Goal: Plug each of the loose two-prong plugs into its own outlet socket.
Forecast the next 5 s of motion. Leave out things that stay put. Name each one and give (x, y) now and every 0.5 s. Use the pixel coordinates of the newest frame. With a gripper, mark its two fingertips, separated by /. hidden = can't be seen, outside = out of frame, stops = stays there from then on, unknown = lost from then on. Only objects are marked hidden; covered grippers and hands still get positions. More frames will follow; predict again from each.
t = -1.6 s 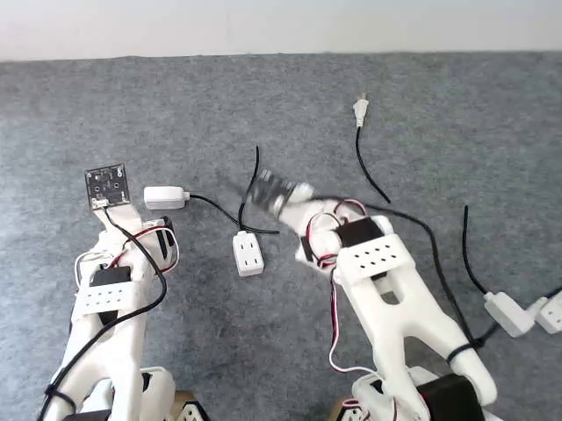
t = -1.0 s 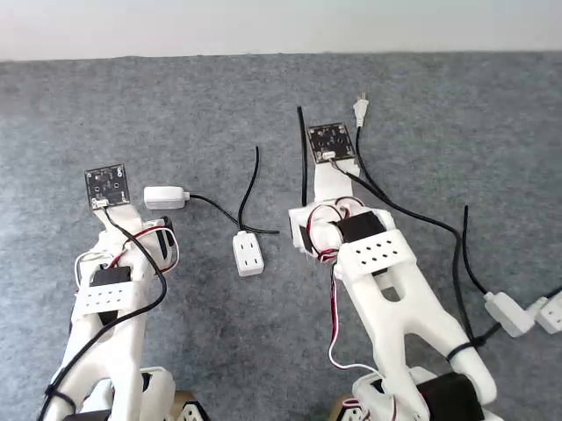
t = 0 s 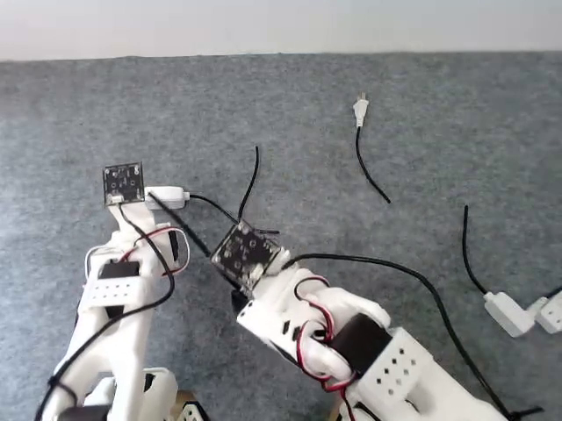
white two-prong plug with black cord: (217, 263) (221, 273) (226, 283) (231, 285) (251, 254) (250, 236) (246, 221) (242, 216) stops
left gripper: (150, 229)/(169, 226) (176, 227)/(195, 226) (201, 225)/(220, 226) (217, 222)/(230, 224) (182, 206)/(190, 205) (158, 191)/(164, 189) stops
right gripper: (233, 294)/(242, 285) (234, 298)/(243, 288) (234, 302)/(243, 291) (234, 303)/(243, 292) (243, 267)/(254, 258) (233, 237)/(244, 230) (234, 228)/(245, 221) (231, 223)/(244, 216) stops

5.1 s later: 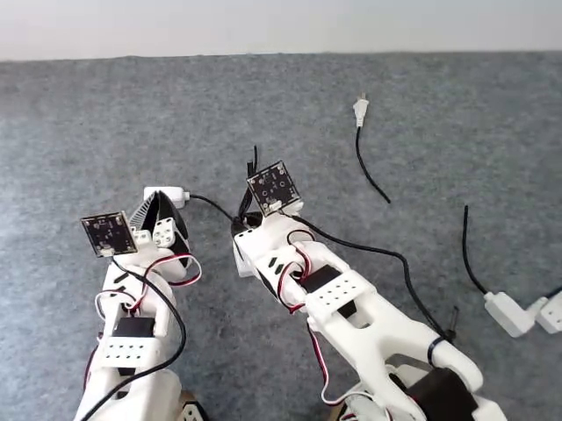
white two-prong plug with black cord: (241, 213) (240, 213) (239, 213) hidden hidden hidden (246, 210) (245, 211) (245, 211) (253, 207) (263, 202)
left gripper: (155, 192)/(160, 190) (153, 192)/(158, 191) (151, 193)/(156, 191) (150, 193)/(155, 192) (150, 194)/(155, 192) (150, 194)/(155, 193) (151, 199)/(159, 196) (142, 198)/(152, 195) (128, 194)/(138, 191) (122, 195)/(137, 188) (119, 196)/(140, 186)
right gripper: (233, 223)/(245, 216) (234, 229)/(246, 222) (235, 234)/(247, 227) (236, 239)/(249, 232) (238, 244)/(250, 237) (239, 248)/(251, 241) (239, 252)/(251, 245) (237, 255)/(249, 248) (233, 252)/(246, 246) (239, 250)/(251, 244) (246, 248)/(258, 243)

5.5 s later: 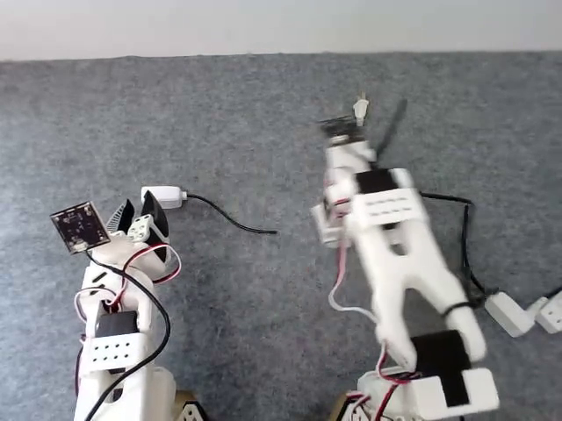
white outlet socket with black cord: (347, 221) hidden hidden hidden hidden hidden hidden hidden hidden (508, 278) (508, 278)
white outlet socket with black cord: (179, 201) (179, 201) (179, 201) (179, 201) (179, 201) (179, 201) (179, 200) (179, 198) (185, 190) stops
white two-prong plug with black cord: (366, 180) hidden hidden hidden hidden hidden hidden hidden hidden hidden (521, 318)
left gripper: (128, 199)/(148, 190) (134, 197)/(154, 187) (141, 194)/(161, 184) (149, 194)/(169, 180) (153, 199)/(173, 181) (152, 196)/(172, 179) (152, 200)/(170, 181) (156, 203)/(171, 181) (166, 189)/(184, 170) stops
right gripper: (342, 223)/(355, 221) (432, 254)/(444, 258) (504, 280)/(515, 287) (502, 281)/(516, 289) (495, 275)/(520, 289) (493, 274)/(520, 289) (493, 274)/(520, 289) (493, 274)/(520, 289) (493, 274)/(520, 289) (479, 262)/(506, 275) (421, 199)/(449, 206)

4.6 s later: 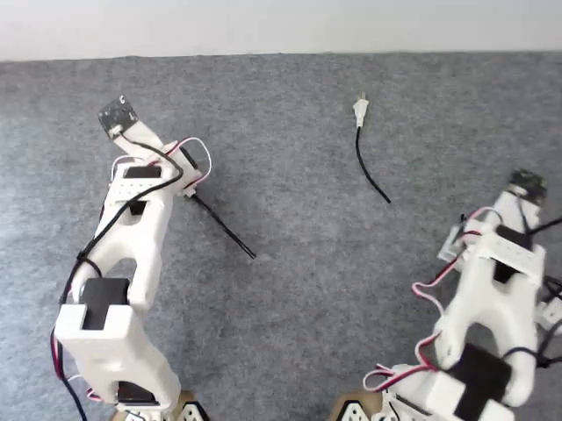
right gripper: (471, 255)/(498, 267) (408, 185)/(436, 190) (373, 144)/(400, 146) (358, 145)/(384, 144) (353, 144)/(379, 142) (356, 142)/(381, 139) (359, 140)/(383, 137) (358, 144)/(378, 139) (357, 147)/(374, 141) (355, 151)/(368, 146) (359, 152)/(365, 149)

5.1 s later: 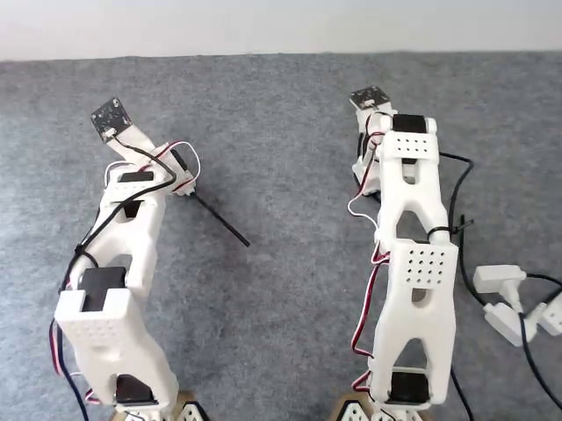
white two-prong plug with black cord: (361, 149) (331, 166) hidden hidden hidden hidden hidden (144, 349) (140, 343) stops
left gripper: (163, 184)/(181, 168) (169, 179)/(190, 166) (155, 181)/(178, 169) (128, 189)/(149, 177) (94, 200)/(115, 187) (88, 202)/(108, 189) (75, 206)/(95, 192) (47, 210)/(64, 194) (44, 211)/(60, 194) (37, 214)/(53, 196) (36, 215)/(52, 196)
right gripper: (359, 153)/(365, 150) (328, 166)/(334, 163) (284, 207)/(289, 202) (237, 259)/(242, 253) (212, 281)/(216, 275) (186, 283)/(190, 277) (168, 273)/(174, 261) (137, 240)/(148, 219) (160, 201)/(178, 185) (172, 196)/(195, 185) (175, 204)/(195, 195)

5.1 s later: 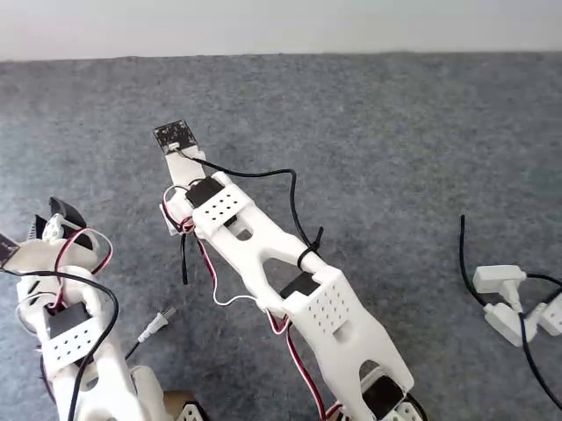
white outlet socket with black cord: (185, 191) (180, 194) (182, 201) (234, 210) (297, 224) (293, 240) (286, 256) (272, 260) (270, 259) (265, 258) (277, 254)
left gripper: (36, 215)/(52, 196) (36, 215)/(52, 196) (37, 214)/(54, 196) (41, 212)/(57, 195) (43, 211)/(60, 193) (44, 210)/(61, 193) stops
right gripper: (175, 205)/(194, 196) (177, 209)/(190, 203) (186, 216)/(193, 211) (240, 221)/(247, 216) (311, 235)/(318, 231) (306, 260)/(313, 256) (296, 279)/(304, 274) (282, 275)/(296, 267) (273, 253)/(293, 244) (245, 253)/(264, 241) (256, 237)/(275, 224)

